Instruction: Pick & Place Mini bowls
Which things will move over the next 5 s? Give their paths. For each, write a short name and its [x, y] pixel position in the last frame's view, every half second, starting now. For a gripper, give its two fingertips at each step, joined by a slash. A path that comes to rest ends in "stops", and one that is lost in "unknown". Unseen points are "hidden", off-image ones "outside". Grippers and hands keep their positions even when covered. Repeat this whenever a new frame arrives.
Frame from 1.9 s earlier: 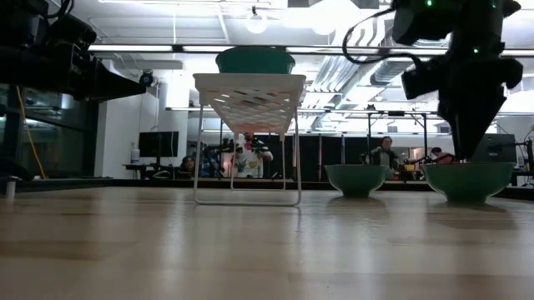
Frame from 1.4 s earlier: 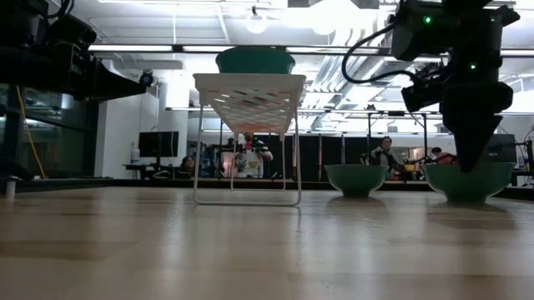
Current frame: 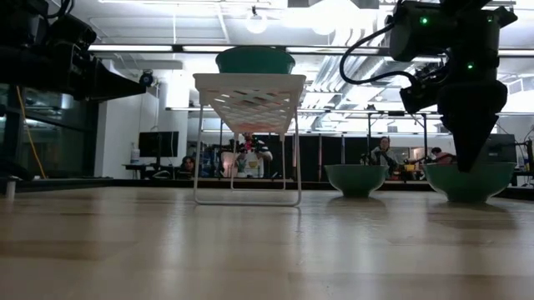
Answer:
green mini bowl: [469, 181] [469, 181] [465, 172] [461, 161] [452, 140] [428, 113] [395, 81] [364, 61] [335, 54] [312, 19] [289, 7]
robot's right gripper: [465, 172]/[465, 171] [464, 171]/[464, 171] [461, 151]/[461, 151] [461, 143]/[461, 143] [456, 118]/[456, 118] [444, 96]/[444, 96] [415, 63]/[415, 63] [393, 44]/[393, 44] [366, 42]/[366, 42] [341, 0]/[341, 0] outside

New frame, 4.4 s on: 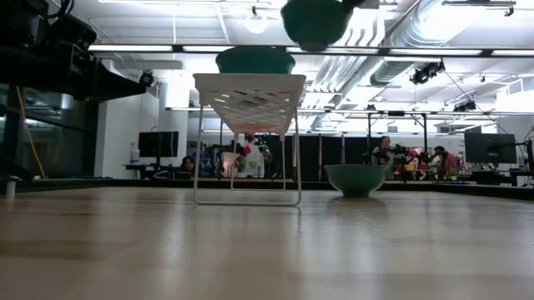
green mini bowl: [316, 22] [295, 3] [265, 22] [257, 29] [250, 46] [252, 50] [254, 53] stops
robot's right gripper: [345, 13]/[345, 13] outside [298, 16]/[298, 16] [292, 18]/[292, 18] [282, 43]/[282, 43] [287, 47]/[287, 47] [289, 48]/[289, 48] [287, 46]/[287, 46] [285, 48]/[285, 48] [286, 48]/[283, 47] [288, 50]/[280, 47]

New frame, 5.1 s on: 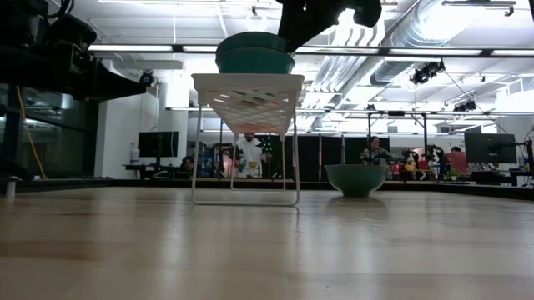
robot's right gripper: [289, 50]/[280, 47] [292, 36]/[284, 33] outside outside outside [275, 12]/[275, 12] [272, 31]/[272, 31] [273, 28]/[273, 28] [319, 41]/[319, 41] [348, 103]/[348, 103] [373, 133]/[373, 133]

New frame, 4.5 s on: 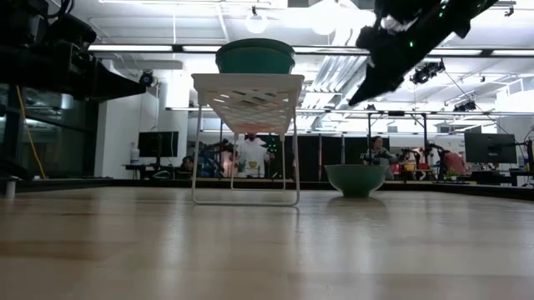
robot's right gripper: [348, 103]/[348, 103] [373, 133]/[373, 133] [385, 163]/[375, 160] [376, 162]/[365, 158] [378, 169]/[367, 165] [375, 174]/[366, 170] [374, 174]/[366, 170] [376, 177]/[368, 173] [378, 179]/[371, 175] [378, 177]/[374, 175] [380, 176]/[380, 176]

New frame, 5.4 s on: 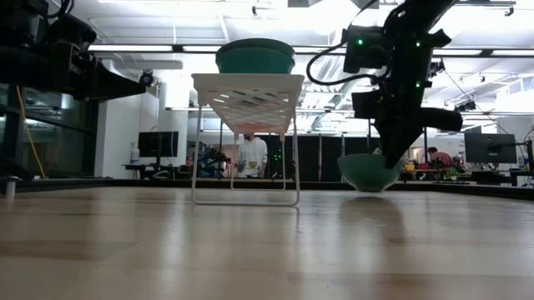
green mini bowl: [370, 172] [375, 150] [371, 104] [356, 50] [333, 14] [311, 13] [293, 13] [279, 15] [265, 16] [256, 23] [252, 28]
robot's right gripper: [389, 167]/[389, 167] [393, 144]/[393, 144] [390, 99]/[390, 99] [376, 39]/[376, 39] [351, 4]/[351, 4] [333, 17]/[333, 17] outside [293, 10]/[293, 10] [284, 18]/[284, 18] [289, 25]/[289, 25] [285, 32]/[285, 32]

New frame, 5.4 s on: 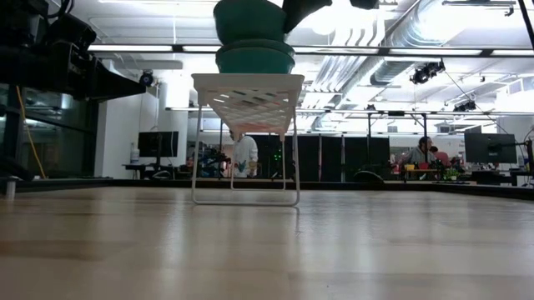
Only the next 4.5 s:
green mini bowl: [250, 26] [253, 39] [254, 48] stops
robot's right gripper: [284, 30]/[284, 30] [284, 43]/[284, 43] [286, 50]/[286, 50] [286, 50]/[283, 50] [287, 51]/[282, 50] [289, 52]/[280, 50] [288, 39]/[279, 36] [292, 35]/[283, 32] [293, 14]/[286, 12] outside

